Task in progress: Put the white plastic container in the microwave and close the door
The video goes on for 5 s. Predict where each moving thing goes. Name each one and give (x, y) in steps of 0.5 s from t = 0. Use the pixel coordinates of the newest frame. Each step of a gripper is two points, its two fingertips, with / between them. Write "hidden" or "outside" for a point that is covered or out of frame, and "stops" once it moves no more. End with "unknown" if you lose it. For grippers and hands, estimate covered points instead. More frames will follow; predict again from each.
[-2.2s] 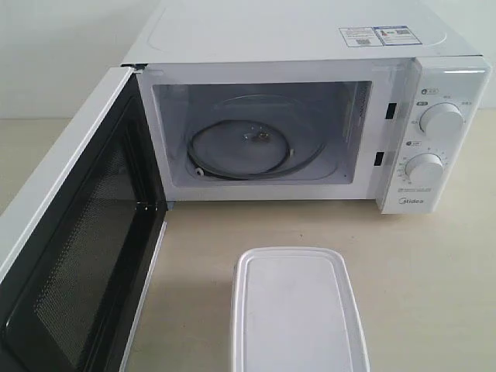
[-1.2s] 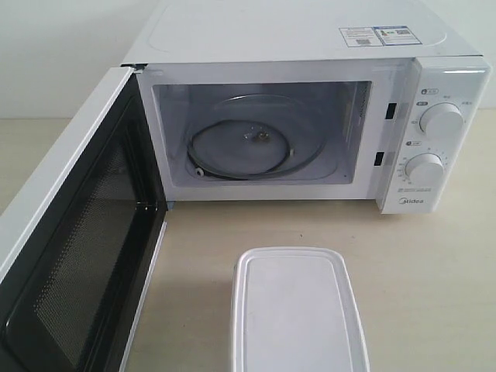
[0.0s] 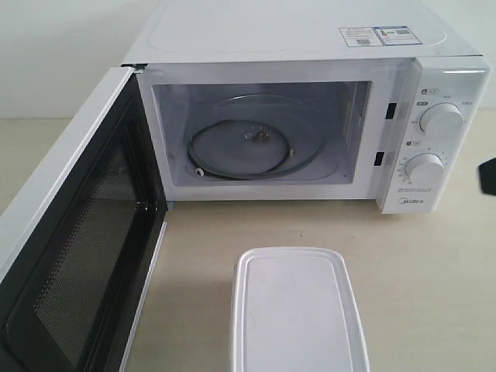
robot's right gripper: (490, 172)/(491, 172) (333, 250)/(347, 251) (371, 267)/(386, 275) (340, 306)/(373, 318) (335, 310)/(361, 317) (335, 310)/(359, 318) (335, 312)/(359, 320) (335, 314)/(357, 321) (328, 312)/(361, 322) (329, 312)/(358, 320) (328, 315)/(356, 323)

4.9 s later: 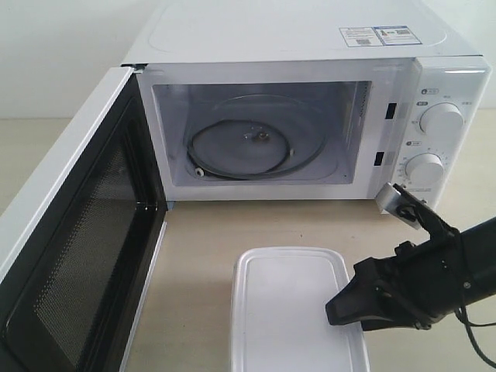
white plastic container: (298, 324) (296, 325) (290, 320) (283, 308) (279, 292) (284, 259) (286, 236) (282, 222) (279, 202) (269, 182) (247, 169)
robot's right gripper: (328, 313)/(356, 321) (329, 316)/(357, 323) (321, 323)/(336, 325) (324, 323)/(330, 324) (323, 264)/(328, 265) (339, 243)/(345, 246) (344, 223)/(349, 227) (334, 205)/(340, 210) (333, 183)/(339, 188) (326, 179)/(331, 184) (290, 157)/(296, 161)

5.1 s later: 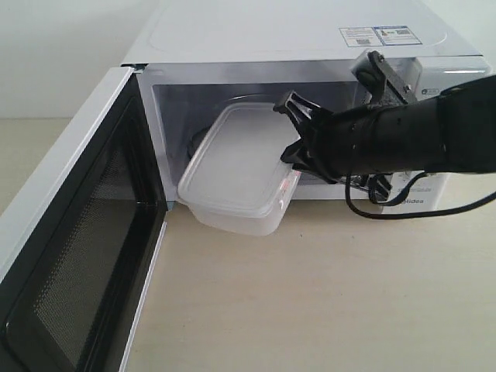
white plastic container: (243, 167) (226, 179) (236, 181) (221, 185) (245, 184) (251, 177) (250, 156) (248, 137) (248, 131) stops
robot's right gripper: (287, 153)/(293, 158) (281, 161)/(287, 165) (284, 165)/(290, 169) (269, 183)/(276, 188) (290, 189)/(296, 195) (284, 193)/(289, 199) (277, 158)/(281, 164) (266, 148)/(269, 154) (273, 135)/(275, 141) (261, 119)/(272, 147) (257, 142)/(275, 168)

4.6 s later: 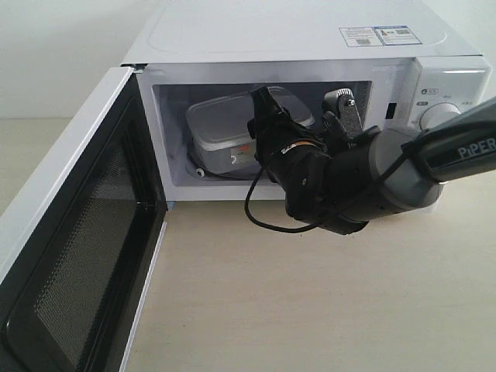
robot's right gripper: (259, 119)/(271, 149) (254, 147)/(275, 170) (235, 168)/(235, 168) (225, 142)/(225, 142) (225, 142)/(225, 142) (264, 212)/(264, 212) (301, 260)/(301, 260) (308, 270)/(308, 270) (416, 218)/(416, 218) outside outside

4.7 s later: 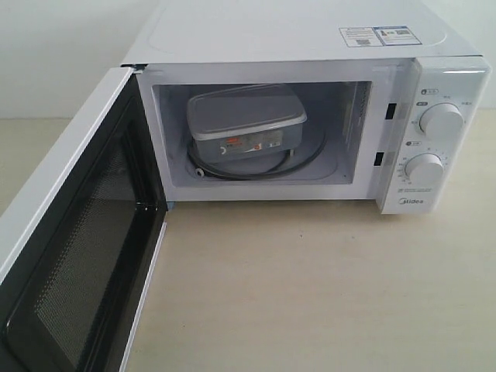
microwave door: (82, 231) (82, 231) (82, 231) (82, 231) (82, 231) (82, 231) (82, 231) (82, 231) (153, 218) (225, 205) (268, 186)
robot's left gripper: outside outside outside outside outside outside outside outside (30, 177)/(31, 179) (129, 156)/(131, 159) (179, 141)/(181, 143)

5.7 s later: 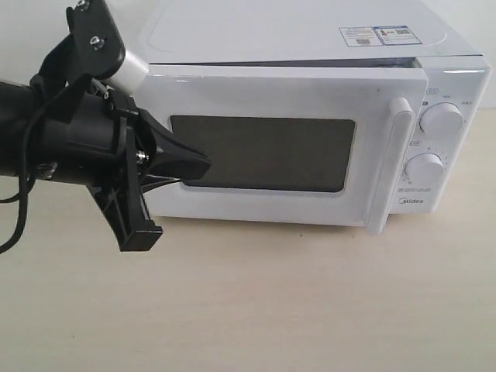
robot's left gripper: (186, 153)/(188, 155) (157, 102)/(159, 105) (112, 53)/(114, 56) (88, 29)/(91, 33) (88, 30)/(91, 33) (89, 54)/(92, 57) stops
robot's right gripper: outside outside outside outside (433, 171)/(433, 171) (351, 98)/(352, 98) (369, 101)/(369, 101) (356, 111)/(356, 111) (339, 102)/(340, 102) (331, 91)/(331, 91) (338, 88)/(338, 88)

